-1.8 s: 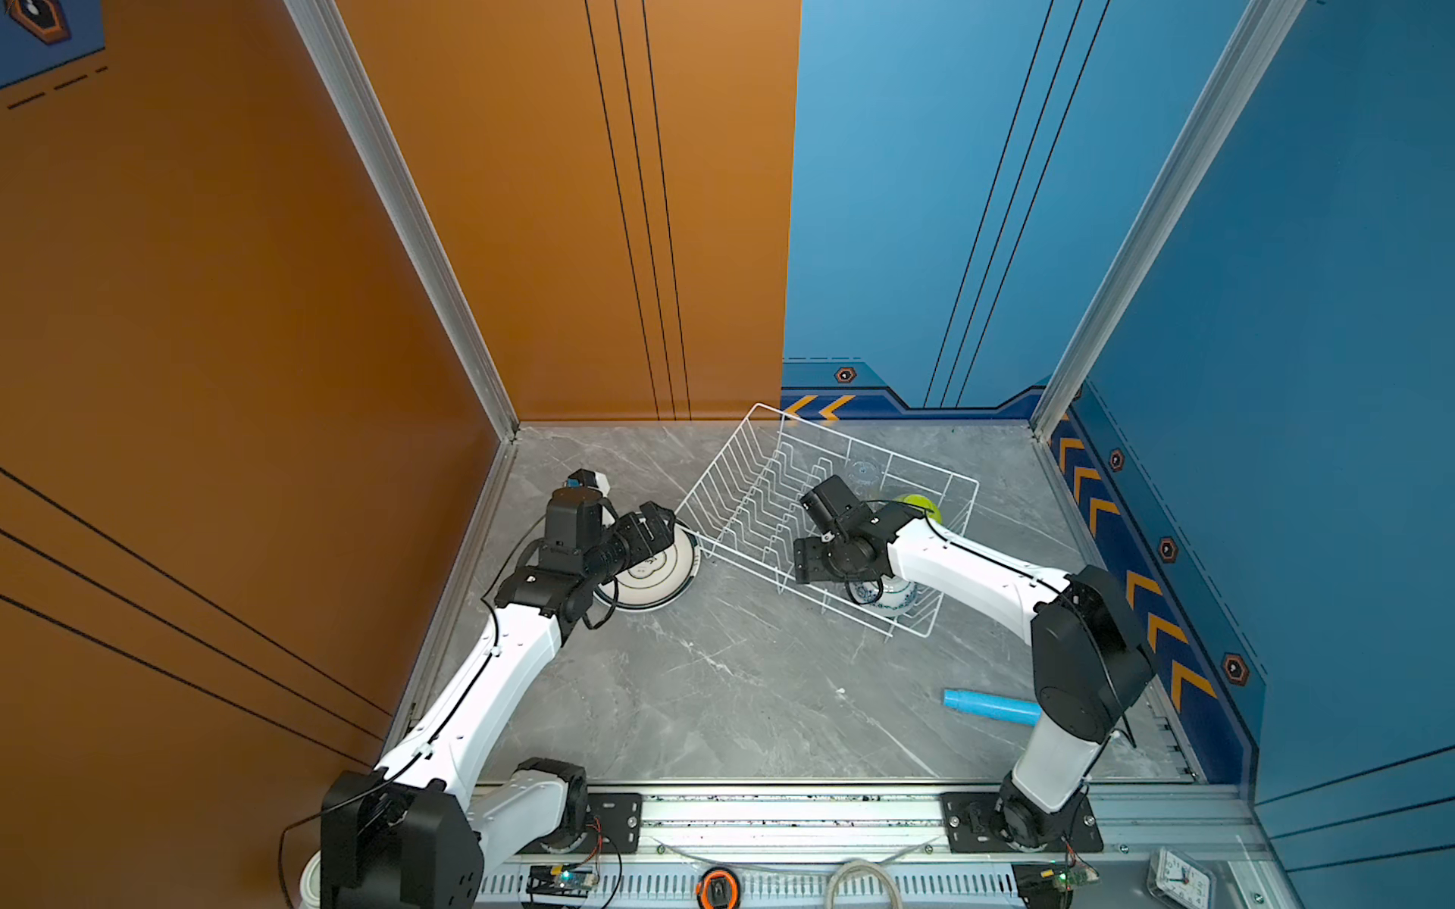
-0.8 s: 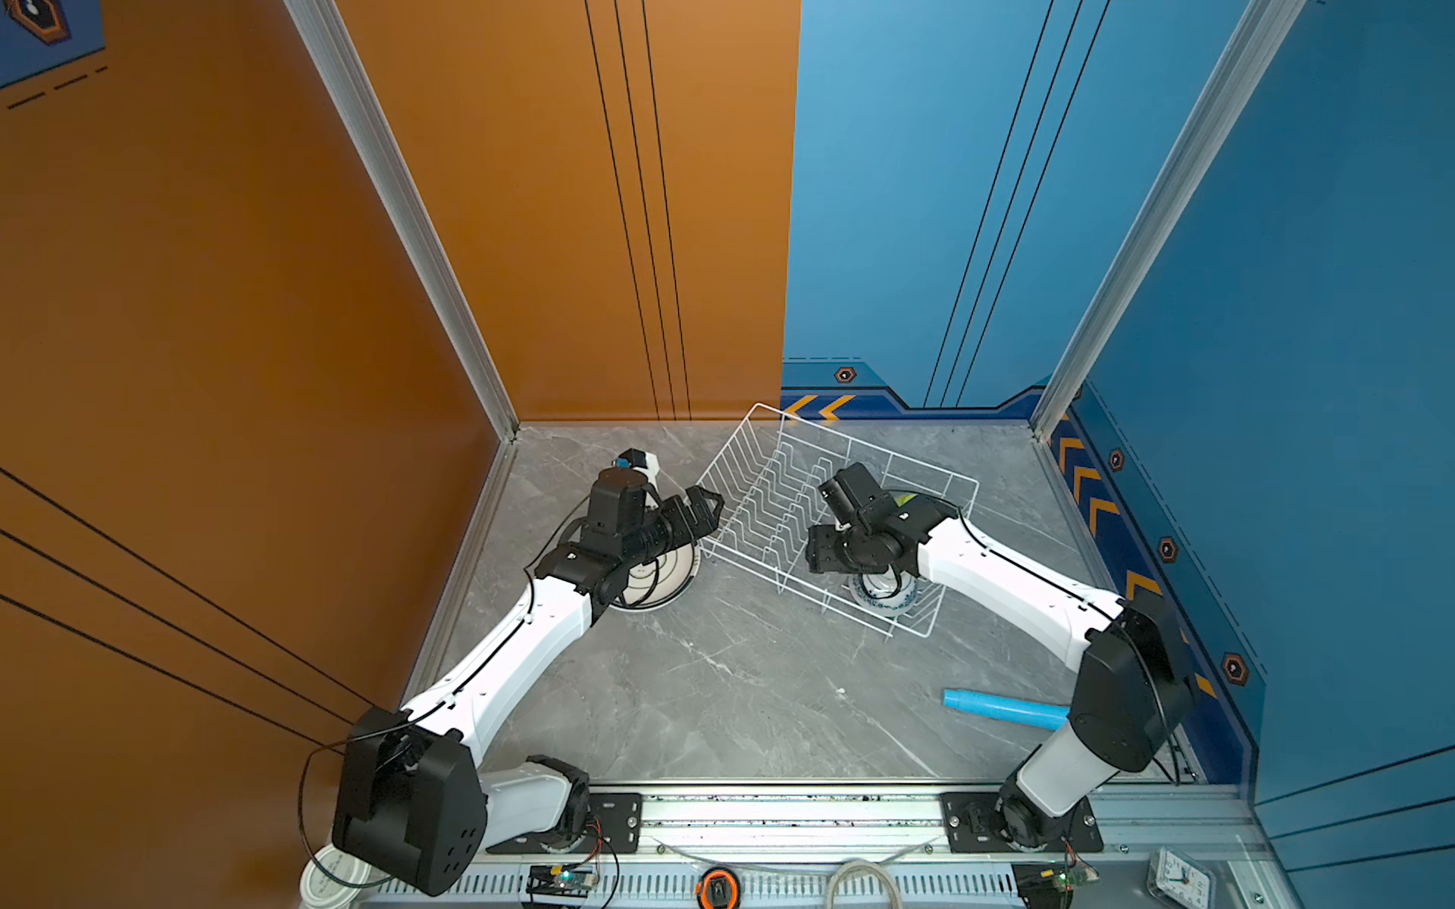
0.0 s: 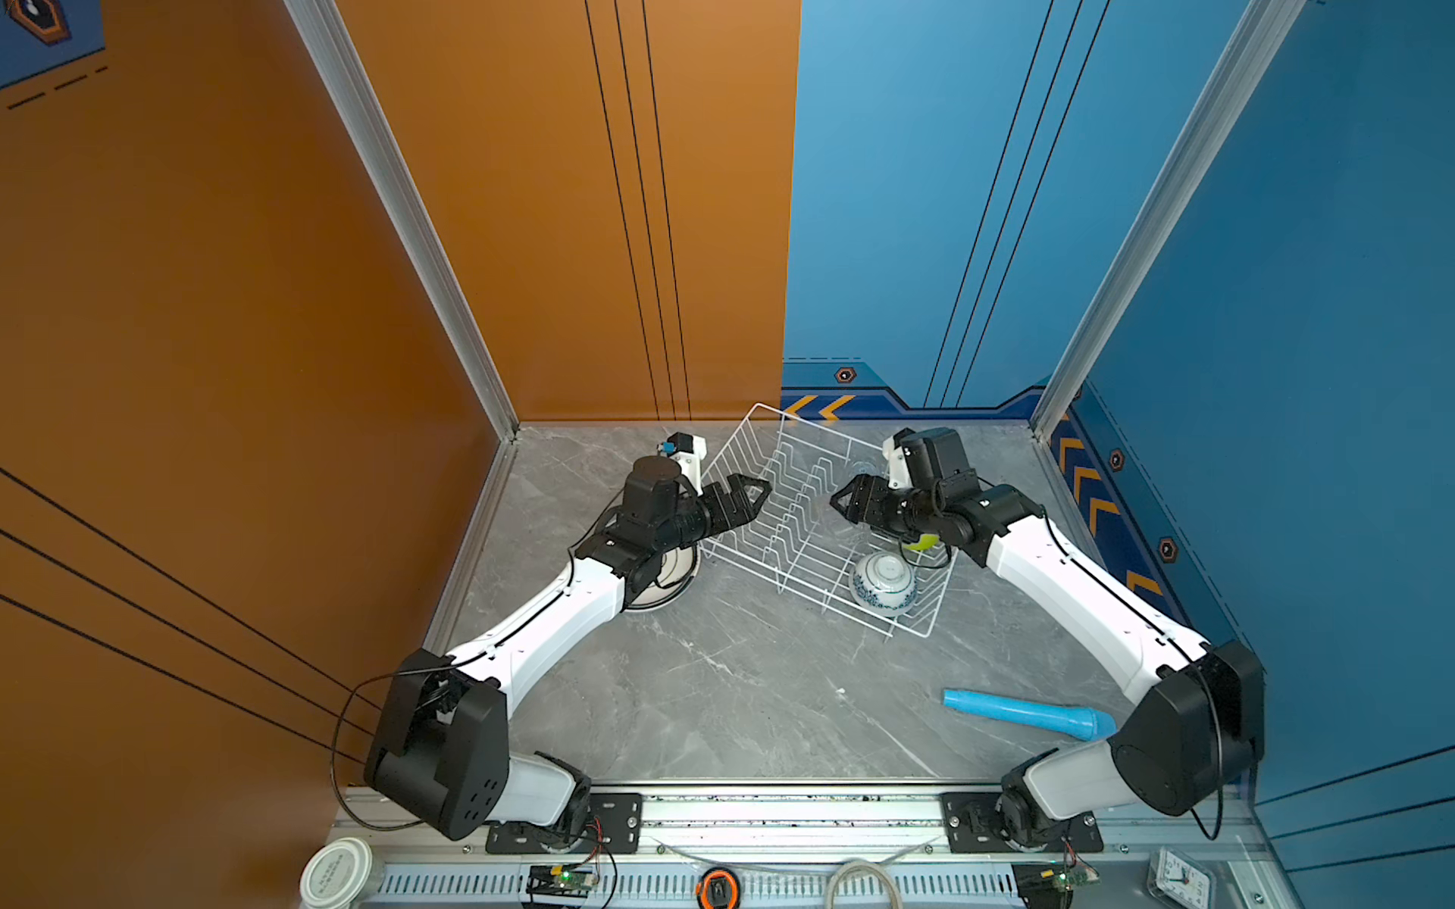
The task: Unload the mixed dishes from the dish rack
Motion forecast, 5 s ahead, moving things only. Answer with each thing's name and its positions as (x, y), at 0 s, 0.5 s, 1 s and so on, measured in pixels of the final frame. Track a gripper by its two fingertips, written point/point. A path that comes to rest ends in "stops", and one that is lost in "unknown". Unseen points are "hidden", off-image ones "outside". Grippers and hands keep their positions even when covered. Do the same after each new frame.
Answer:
clear drinking glass: (834, 502) (823, 482) (827, 474) (832, 470) (829, 471) (826, 471) (824, 470) (822, 468) (803, 477) (727, 476) (639, 484)
robot's left gripper: (733, 502)/(770, 487) (778, 485)/(796, 479) (793, 486)/(806, 481) (791, 485)/(805, 479) (789, 484)/(803, 478) (803, 483)/(814, 480) (807, 482)/(816, 478) (819, 476)/(820, 476) (809, 480)/(811, 479) (740, 479)/(743, 478) (617, 502)/(620, 501)
robot's right gripper: (834, 501)/(867, 515) (825, 477)/(850, 496) (828, 465)/(851, 486) (831, 465)/(853, 486) (833, 464)/(853, 486) (824, 467)/(844, 487) (821, 462)/(840, 483) (822, 443)/(838, 466) (812, 460)/(836, 489) (822, 462)/(850, 491) (842, 488)/(885, 508)

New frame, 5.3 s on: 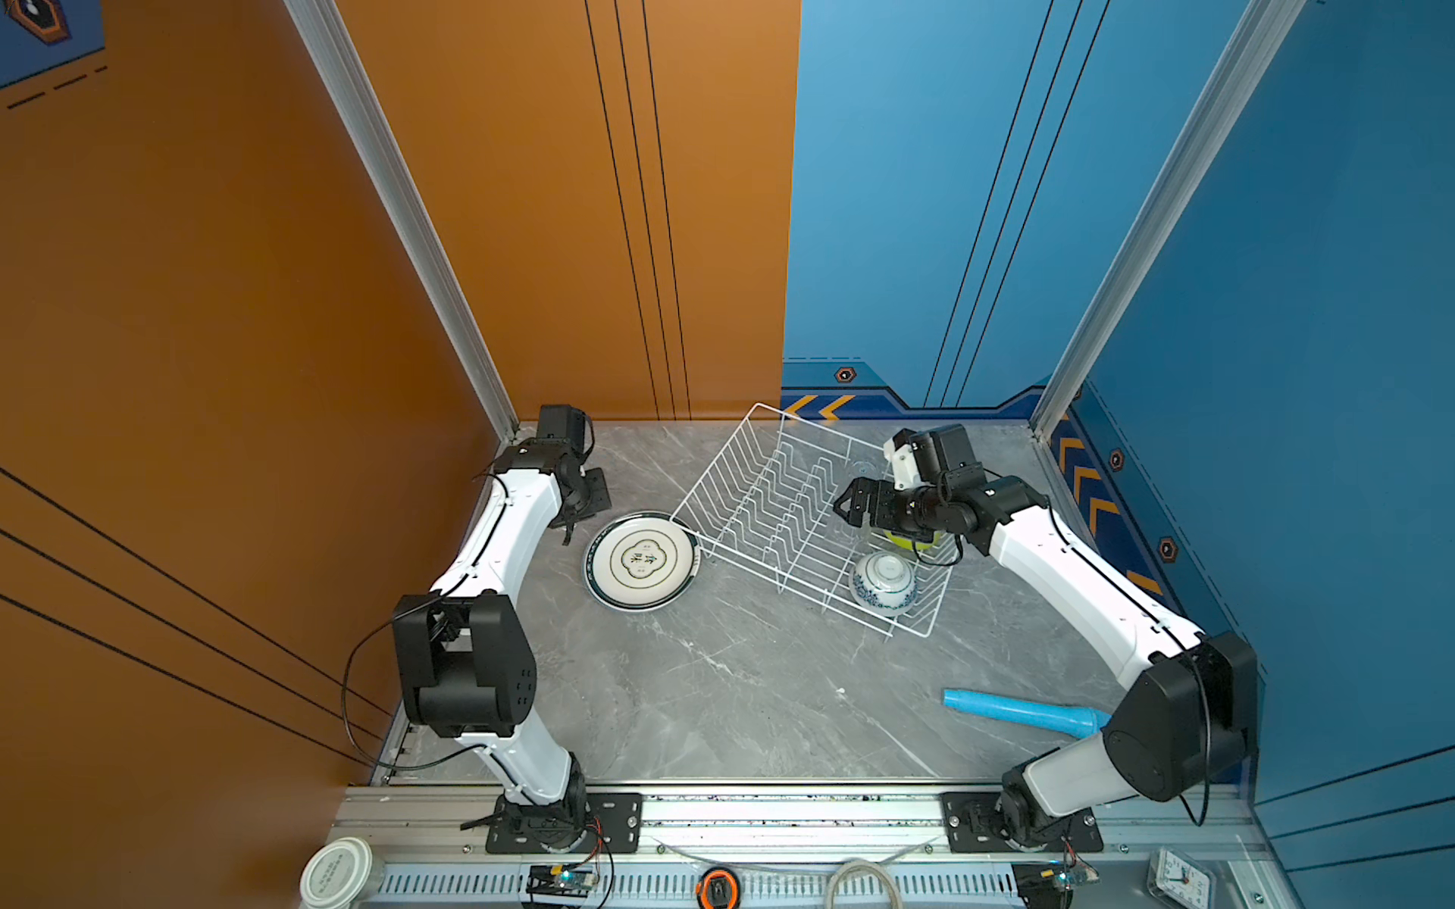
clear drinking glass: (596, 500) (580, 518) (573, 536) (573, 536) (573, 536) (573, 536) hidden hidden hidden hidden (573, 536)
robot's left gripper: (583, 509)/(586, 508) (578, 510)/(581, 509) (584, 518)/(587, 518) (572, 524)/(603, 517) (558, 493)/(616, 485) (604, 500)/(665, 497) (630, 519)/(688, 512) (658, 520)/(713, 515) (669, 525)/(723, 519) (703, 515)/(752, 506) (761, 498)/(798, 492)
robot's right gripper: (836, 507)/(885, 520) (829, 525)/(881, 530) (830, 529)/(883, 533) (830, 530)/(884, 533) (823, 534)/(876, 535) (827, 514)/(876, 518) (831, 514)/(870, 518) (833, 511)/(868, 514) (834, 507)/(869, 512) (843, 498)/(877, 509) (842, 478)/(865, 497)

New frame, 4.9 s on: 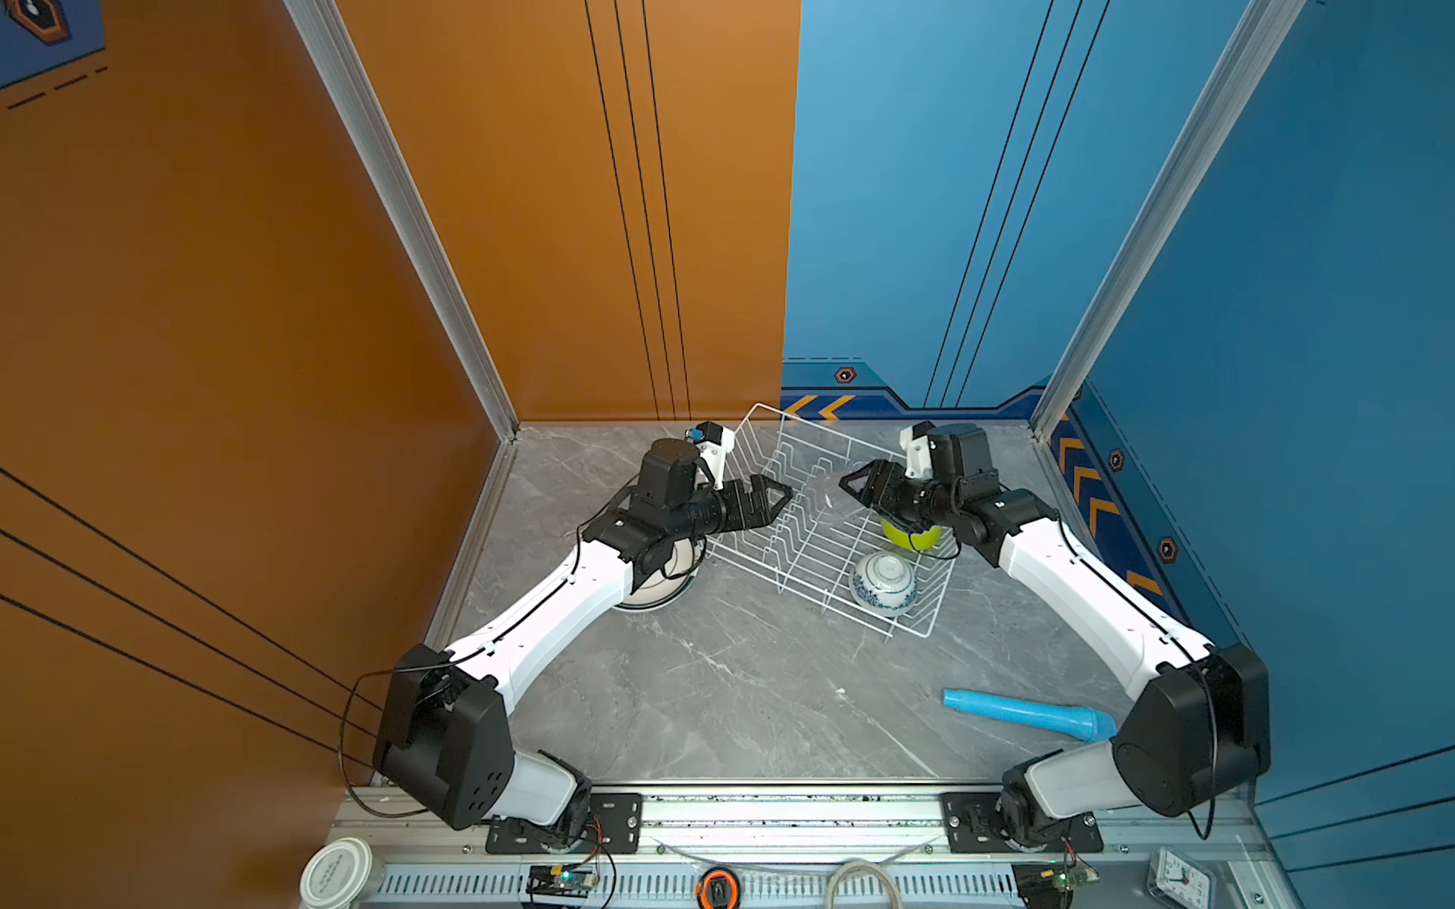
clear drinking glass: (841, 486) (835, 476) (830, 473) (822, 470) (807, 470) (775, 473) (683, 483) (644, 484) stops
robot's left gripper: (750, 500)/(791, 493) (791, 483)/(815, 479) (814, 482)/(827, 479) (825, 474)/(827, 473) (823, 472)/(825, 471) (775, 483)/(778, 483) (667, 485)/(672, 485) (634, 485)/(638, 484) (640, 476)/(644, 475) (635, 472)/(640, 471) (630, 485)/(636, 484)
robot's right gripper: (844, 483)/(869, 500) (842, 464)/(860, 485) (835, 461)/(850, 483) (833, 450)/(844, 474) (830, 447)/(842, 475) (824, 455)/(844, 489) (841, 470)/(871, 500) (867, 484)/(904, 508) (888, 502)/(927, 527) (889, 505)/(928, 531) (892, 521)/(935, 547)

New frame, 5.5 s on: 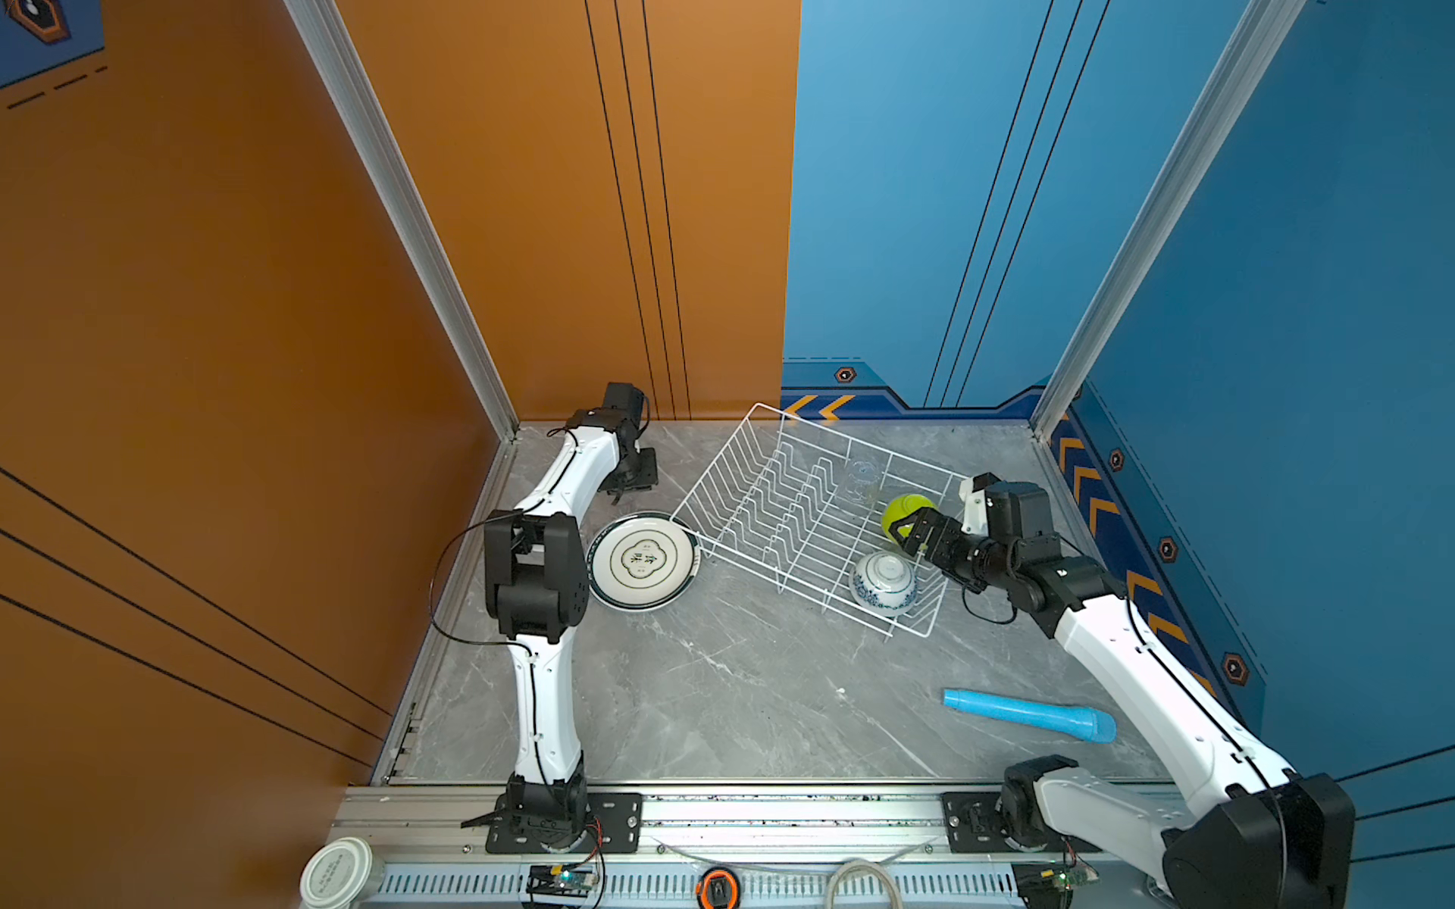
clear drinking glass: (859, 475) (859, 475) (859, 475) (859, 475) (859, 475) (854, 468) (847, 469) (837, 471) (825, 472) (809, 470) (795, 469)
robot's left gripper: (627, 487)/(643, 485) (614, 477)/(665, 468) (638, 500)/(690, 487) (648, 521)/(699, 508) (648, 529)/(698, 515) (652, 531)/(701, 516) (674, 532)/(718, 515) (705, 523)/(746, 506) (748, 500)/(782, 491) (776, 483)/(799, 481) (790, 479)/(797, 478)
robot's right gripper: (892, 528)/(936, 555) (873, 518)/(919, 543) (845, 480)/(892, 494) (844, 468)/(882, 475) (842, 470)/(876, 475) (842, 469)/(875, 475) (841, 473)/(876, 484) (843, 454)/(872, 470) (830, 459)/(853, 479) (804, 462)/(824, 481) (798, 453)/(816, 473)

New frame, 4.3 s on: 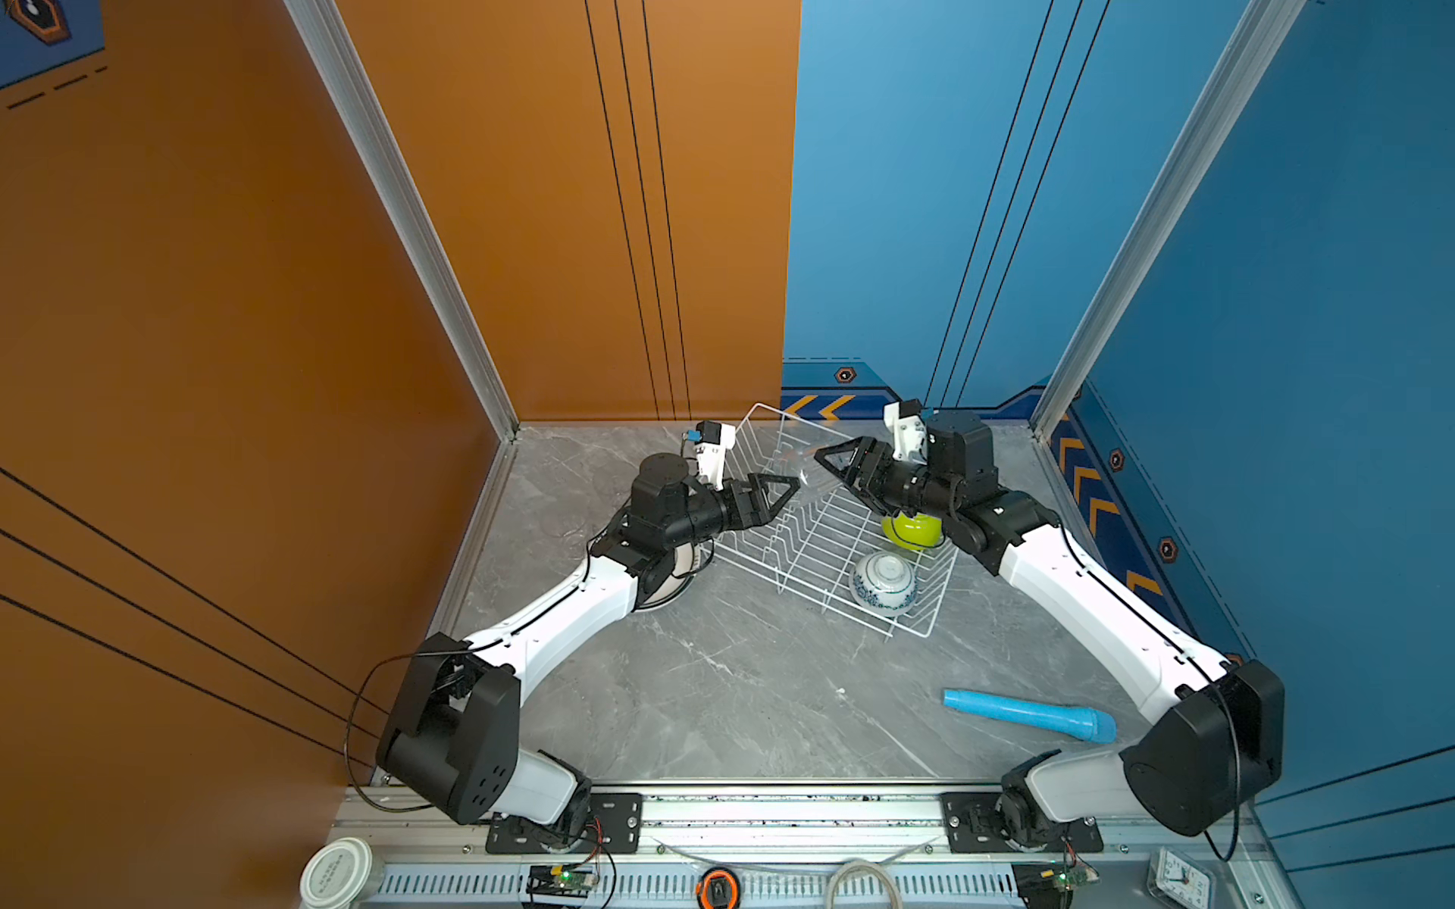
clear drinking glass: (814, 470) (798, 470) (789, 465) (779, 460) (764, 465) (704, 467) (667, 471) stops
robot's left gripper: (769, 488)/(798, 484) (785, 480)/(799, 478) (794, 473)/(797, 473) (784, 468)/(786, 467) (766, 473)/(768, 472) (696, 456)/(699, 455) (656, 480)/(660, 479) (666, 465)/(670, 465) (669, 471)/(673, 471) (675, 477)/(678, 477) (665, 489)/(688, 487)
robot's right gripper: (818, 456)/(838, 476) (796, 463)/(815, 482) (798, 442)/(813, 465) (794, 449)/(814, 475) (799, 455)/(828, 482) (841, 462)/(880, 487) (858, 484)/(902, 507) (868, 504)/(912, 527) (875, 509)/(919, 533) (881, 522)/(930, 543) (874, 550)/(926, 568)

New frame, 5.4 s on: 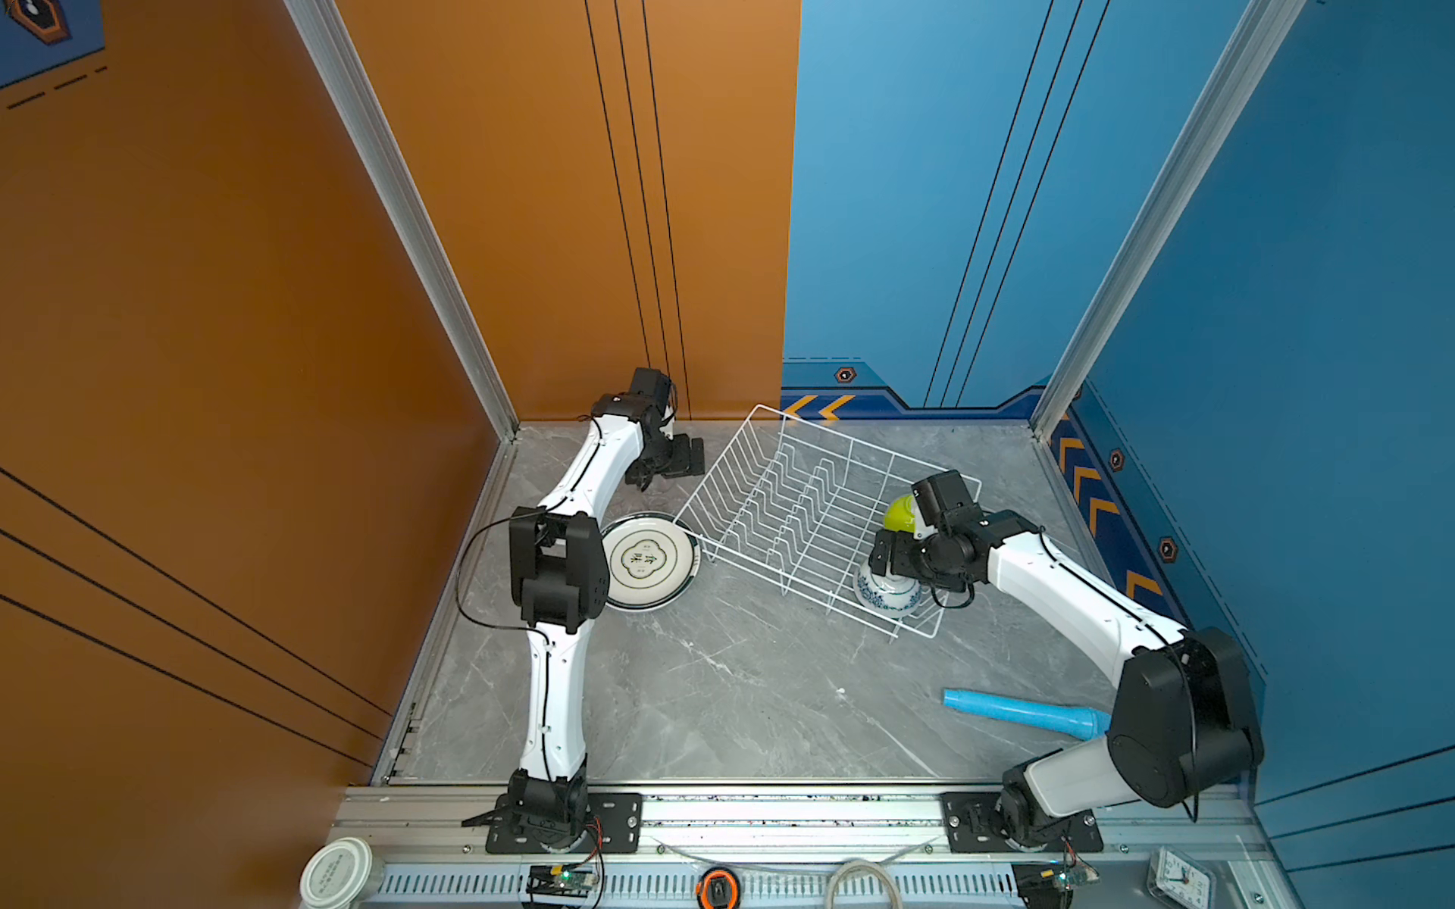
blue and white patterned bowl: (889, 584) (874, 575) (861, 566) (857, 558) (856, 554) (853, 554) (851, 554) (848, 551) (846, 546) stops
robot's left gripper: (653, 477)/(701, 470) (642, 462)/(694, 455) (648, 458)/(702, 449) (688, 475)/(743, 470) (703, 477)/(758, 475) (726, 482)/(781, 483) (719, 484)/(774, 485) (717, 488)/(772, 489) (713, 492)/(768, 492) (725, 494)/(779, 495) (748, 498)/(801, 498)
robot's right gripper: (871, 562)/(926, 574) (860, 570)/(912, 577) (841, 543)/(886, 552) (848, 538)/(886, 547) (858, 538)/(887, 550) (850, 538)/(896, 562) (844, 535)/(886, 564) (840, 533)/(881, 561) stops

